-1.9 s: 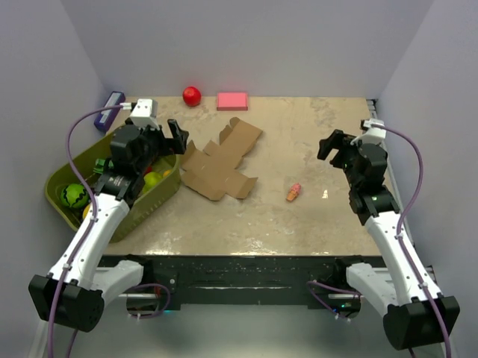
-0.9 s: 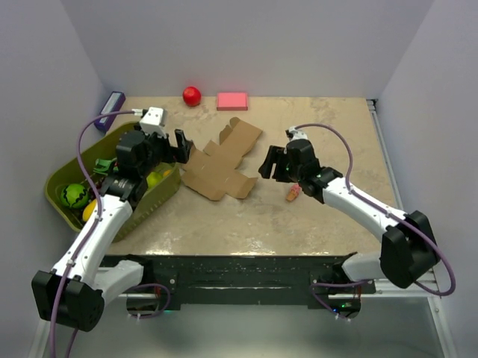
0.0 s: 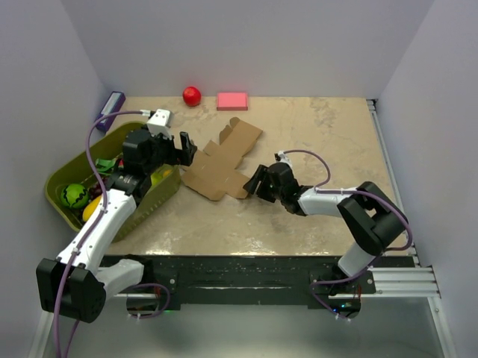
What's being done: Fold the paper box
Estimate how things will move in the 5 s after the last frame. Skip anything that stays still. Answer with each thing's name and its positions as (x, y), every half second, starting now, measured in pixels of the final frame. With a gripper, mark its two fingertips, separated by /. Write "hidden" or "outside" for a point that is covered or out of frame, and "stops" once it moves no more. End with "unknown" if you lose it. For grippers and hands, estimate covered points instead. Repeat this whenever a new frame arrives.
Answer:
brown cardboard box blank: (221, 162) (219, 163) (232, 135) (237, 161) (229, 177) (223, 189) (224, 193) (224, 186) (221, 166) stops
robot's left gripper: (172, 142)/(196, 147) (174, 142)/(198, 148) (195, 140)/(214, 152) (229, 115)/(239, 139) (248, 135)/(252, 158) (252, 147)/(252, 167) (255, 165)/(255, 167) (246, 144)/(246, 144) (225, 124)/(225, 124) (223, 124)/(223, 124) (216, 120)/(219, 128)
robot's right gripper: (244, 186)/(256, 191) (248, 184)/(248, 184) (260, 152)/(260, 152) (264, 155)/(264, 154) (262, 165)/(262, 165) (259, 173)/(259, 173) (259, 172)/(260, 171) (261, 166)/(279, 154) (254, 181)/(267, 167) (244, 178)/(254, 166) (247, 166)/(247, 166)

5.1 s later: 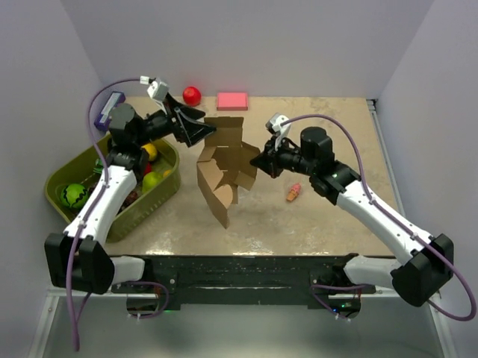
brown cardboard box blank: (226, 164) (227, 183) (231, 191) (228, 195) (228, 208) (228, 197) (230, 195) (233, 198) (233, 205) (238, 208) (251, 207)
robot's left gripper: (205, 114)/(215, 127) (224, 130)/(238, 160) (243, 153)/(251, 181) (251, 166)/(256, 184) (253, 178)/(253, 178) (236, 157)/(236, 157) (224, 153)/(224, 153) (232, 159)/(232, 159) (236, 168)/(236, 168) (242, 172)/(242, 172) (244, 175)/(246, 178)
robot's right gripper: (252, 161)/(252, 161) (264, 179)/(264, 179) (260, 186)/(261, 186) (259, 188)/(259, 188) (256, 189)/(266, 180) (261, 158)/(275, 160) (240, 151)/(248, 162) (240, 154)/(244, 171) (253, 158)/(254, 178) (253, 163)/(255, 181) (254, 170)/(254, 173)

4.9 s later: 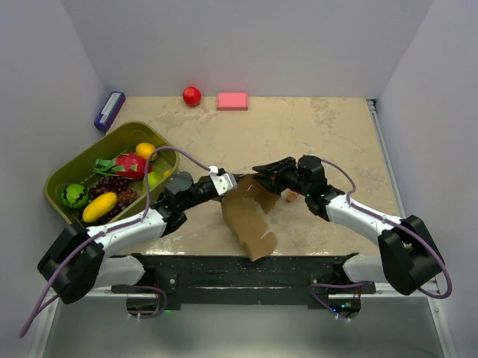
brown cardboard box blank: (249, 210) (258, 199) (261, 198) (262, 199) (262, 199) (262, 200) (262, 200) (262, 199) (261, 196) (259, 190) (258, 185)
robot's left gripper: (245, 176)/(245, 176) (239, 166)/(249, 187) (225, 160)/(242, 178) (219, 175)/(236, 190) (218, 181)/(228, 189) (227, 188)/(227, 188) (225, 188)/(225, 188) (226, 188)/(226, 188) (226, 189)/(226, 189) (229, 189)/(229, 189) (230, 191)/(230, 191)
robot's right gripper: (254, 168)/(255, 176) (254, 171)/(254, 171) (253, 173)/(253, 173) (253, 174)/(253, 174) (254, 172)/(254, 173) (259, 163)/(266, 176) (235, 183)/(249, 183) (236, 183)/(247, 182) (245, 181)/(254, 180) (248, 172)/(258, 169) (246, 172)/(258, 168)

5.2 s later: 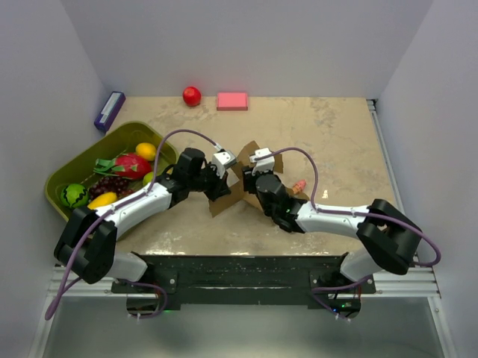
brown cardboard box blank: (258, 183) (255, 192) (255, 191) (255, 191) (255, 191) (255, 192) (255, 192) (257, 195) (260, 200) stops
robot's left gripper: (231, 192)/(231, 192) (221, 185)/(221, 185) (221, 186)/(221, 186) (222, 187)/(222, 187) (222, 187)/(222, 187) (222, 188)/(222, 188) (222, 188)/(222, 188) (221, 188)/(221, 188) (225, 191)/(225, 191) stops
robot's right gripper: (244, 170)/(257, 167) (245, 181)/(261, 175) (240, 208)/(252, 202) (235, 202)/(245, 198) (242, 199)/(245, 197) (245, 200)/(253, 199) (244, 199)/(257, 197) (251, 196)/(269, 194) (250, 175)/(267, 179) (246, 168)/(260, 174) (253, 176)/(254, 177)

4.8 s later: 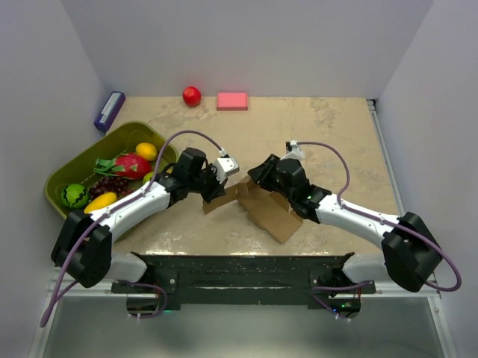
brown cardboard box blank: (262, 203) (260, 194) (258, 188) (258, 190) (257, 195) (255, 201) (253, 205) (254, 206) (252, 207) (247, 205) (245, 206)
robot's left gripper: (225, 193)/(225, 193) (224, 190)/(229, 199) (220, 175)/(230, 189) (226, 182)/(235, 196) (235, 190)/(235, 190) (231, 190)/(231, 190) (222, 195)/(222, 195) (223, 196)/(223, 196) (223, 195)/(223, 195) (220, 186)/(220, 186) (224, 182)/(224, 182)
robot's right gripper: (249, 171)/(255, 174) (253, 177)/(254, 177) (256, 176)/(256, 176) (255, 174)/(255, 174) (252, 171)/(258, 175) (248, 175)/(262, 173) (264, 177)/(283, 175) (267, 183)/(283, 179) (273, 177)/(273, 177) (268, 188)/(268, 188) (264, 197)/(264, 197)

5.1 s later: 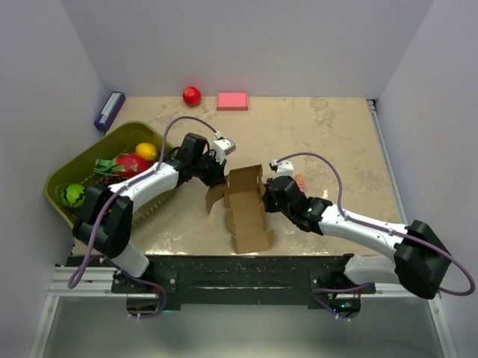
brown cardboard box blank: (245, 207) (249, 210) (252, 213) (254, 214) (258, 213) (264, 206) (268, 207) (272, 208) stops
robot's left gripper: (225, 181)/(225, 181) (230, 182)/(230, 182) (233, 185)/(233, 185) (235, 187)/(235, 187) (235, 187)/(235, 187) (233, 183)/(236, 189) (236, 157)/(244, 169) (257, 202)/(261, 208) (258, 216)/(261, 221) (256, 222)/(259, 226) (253, 220)/(255, 224)
robot's right gripper: (264, 198)/(264, 198) (262, 203)/(274, 202) (252, 185)/(268, 189) (251, 180)/(262, 188) (261, 177)/(267, 182) (262, 178)/(262, 179) (264, 177)/(264, 177) (266, 177)/(266, 177) stops

